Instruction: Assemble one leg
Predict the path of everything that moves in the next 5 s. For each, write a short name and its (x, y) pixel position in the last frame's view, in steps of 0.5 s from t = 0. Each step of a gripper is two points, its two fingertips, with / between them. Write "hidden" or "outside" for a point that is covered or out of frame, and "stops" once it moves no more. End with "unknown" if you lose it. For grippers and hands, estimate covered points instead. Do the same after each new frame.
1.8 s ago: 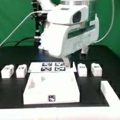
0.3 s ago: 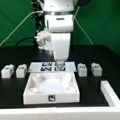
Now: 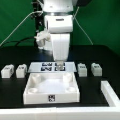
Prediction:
white square tabletop: (52, 88) (52, 88) (52, 88) (52, 90) (52, 90) (59, 92) (72, 97) (80, 98) (81, 98) stops
robot gripper: (60, 71)/(61, 61) (53, 77)/(54, 67) (54, 82)/(54, 73) (54, 79)/(54, 75) (54, 78)/(54, 76) (59, 79)/(59, 77) (71, 83)/(70, 80) (78, 84)/(78, 82) (80, 85)/(79, 82) (79, 88)/(77, 80) (78, 89)/(76, 79)

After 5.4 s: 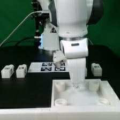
white table leg with markers: (97, 70) (97, 70) (97, 70) (97, 70) (97, 70) (97, 70) (97, 70) (98, 70) (99, 69) (99, 69) (98, 63)
robot gripper: (76, 89)/(75, 78) (84, 76)/(91, 67) (94, 73)/(112, 66) (93, 72)/(110, 67) (92, 70)/(108, 67) (91, 70)/(106, 69) (91, 71)/(105, 71) (93, 72)/(104, 71) (94, 71)/(103, 71) (94, 71)/(103, 71) (94, 62)/(104, 61)

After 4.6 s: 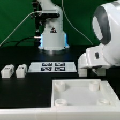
white table leg with markers: (99, 69) (98, 61) (98, 55) (99, 53) (97, 55) (95, 60) (96, 64) (99, 69) (103, 77) (104, 83) (104, 86)
robot gripper: (94, 71)/(103, 71) (94, 60)/(104, 59) (94, 51)/(104, 49) (94, 48)/(104, 45) (90, 49)/(102, 46) (88, 53)/(100, 50) (88, 57)/(101, 54) (91, 62)/(105, 59) (94, 70)/(108, 66) (96, 76)/(109, 72) (96, 79)/(109, 75)

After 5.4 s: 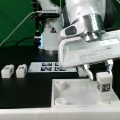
white table leg with markers: (104, 88) (101, 87) (100, 87) (100, 87) (100, 87) (101, 87) (101, 87) (103, 87) (105, 87) (106, 88) (107, 88)
robot gripper: (96, 80)/(109, 77) (91, 81)/(111, 77) (89, 82)/(112, 77) (88, 81)/(112, 76) (85, 78)/(111, 72) (89, 80)/(114, 73) (93, 81)/(117, 74) (96, 80)/(116, 76) (100, 77)/(114, 78) (102, 75)/(111, 82) (104, 75)/(113, 84)

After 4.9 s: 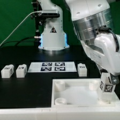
white table leg with markers: (107, 88) (107, 88) (107, 88) (107, 88) (107, 88) (106, 89) (104, 90) (104, 89) (104, 89) (104, 89) (103, 90)
robot gripper: (104, 76)/(112, 84) (101, 76)/(117, 83) (96, 78)/(119, 78) (98, 80)/(119, 77) (102, 80)/(117, 78) (101, 78)/(114, 80) (101, 76)/(110, 83) (95, 78)/(117, 82) (93, 82)/(119, 79) (96, 85)/(116, 78) (95, 82)/(109, 83)

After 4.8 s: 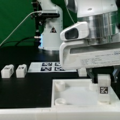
robot gripper: (96, 83)/(112, 82) (94, 81)/(105, 85) (106, 78)/(107, 85) (96, 79)/(115, 85) (91, 83)/(116, 82) (96, 83)/(110, 84) (104, 81)/(108, 87) (109, 81)/(104, 91) (101, 83)/(110, 90) (93, 85)/(115, 88) (100, 85)/(111, 90)

